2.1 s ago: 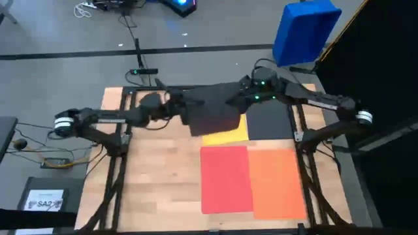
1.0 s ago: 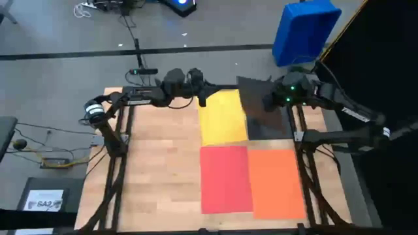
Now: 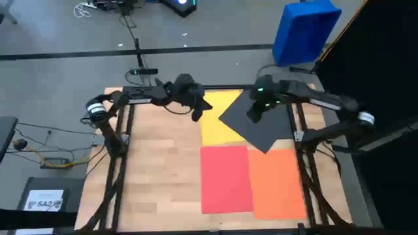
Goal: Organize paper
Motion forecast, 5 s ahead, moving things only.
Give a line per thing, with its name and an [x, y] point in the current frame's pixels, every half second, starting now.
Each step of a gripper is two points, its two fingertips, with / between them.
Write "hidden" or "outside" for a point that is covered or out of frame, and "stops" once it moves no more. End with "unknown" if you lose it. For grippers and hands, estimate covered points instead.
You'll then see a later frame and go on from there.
black paper sheet: [257, 116] [257, 116] [257, 116] [257, 116] [259, 115] [261, 114] [262, 114] [262, 117] [262, 120] [263, 119] [265, 117]
yellow paper stack: [221, 116] [221, 116] [221, 116] [219, 116] [219, 116] [218, 115] [216, 115] [214, 118] stops
robot's left gripper: [212, 108]/[212, 108] [210, 117]/[210, 117] [209, 122]/[209, 122] [206, 125]/[206, 125] [205, 125]/[205, 125] [205, 125]/[205, 125] [205, 125]/[205, 125] [197, 132]/[197, 132] stops
robot's right gripper: [252, 109]/[252, 108] [234, 118]/[234, 114] [232, 125]/[231, 121] [229, 126]/[228, 122] [229, 128]/[227, 124] [229, 133]/[227, 129] [230, 124]/[230, 120] [229, 121]/[229, 117] [221, 123]/[221, 119] [226, 120]/[226, 116] [230, 113]/[232, 109]

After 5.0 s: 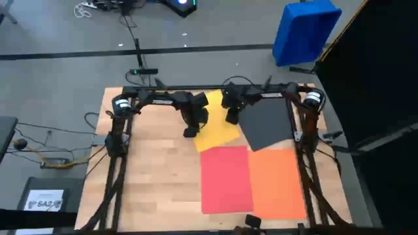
robot's left gripper: [198, 132]/[198, 132] [198, 132]/[198, 132] [198, 132]/[198, 132] [198, 132]/[198, 132] [198, 132]/[198, 132] [199, 133]/[199, 133] [205, 128]/[205, 128] stops
robot's right gripper: [230, 113]/[232, 109] [239, 109]/[241, 105] [245, 104]/[247, 100] [248, 103]/[250, 99] [261, 141]/[261, 139] [267, 147]/[267, 147] [271, 150]/[271, 150] [268, 149]/[268, 149] [269, 145]/[269, 145] [269, 148]/[269, 148] [269, 152]/[269, 152]

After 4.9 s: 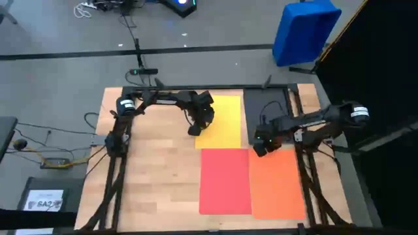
robot's left gripper: [205, 127]/[205, 127] [205, 127]/[205, 127] [205, 127]/[205, 127] [205, 127]/[205, 127] [206, 126]/[206, 126] [209, 123]/[209, 123] [206, 122]/[206, 122] [211, 117]/[210, 119] [204, 100]/[204, 100] [171, 118]/[171, 118] [162, 124]/[162, 124]
robot's right gripper: [269, 151]/[269, 151] [268, 149]/[268, 149] [270, 146]/[270, 146] [271, 143]/[271, 143] [272, 141]/[272, 141] [272, 141]/[272, 141] [270, 140]/[270, 140] [264, 140]/[264, 140] [249, 98]/[249, 98] [269, 112]/[269, 112] [265, 117]/[265, 117]

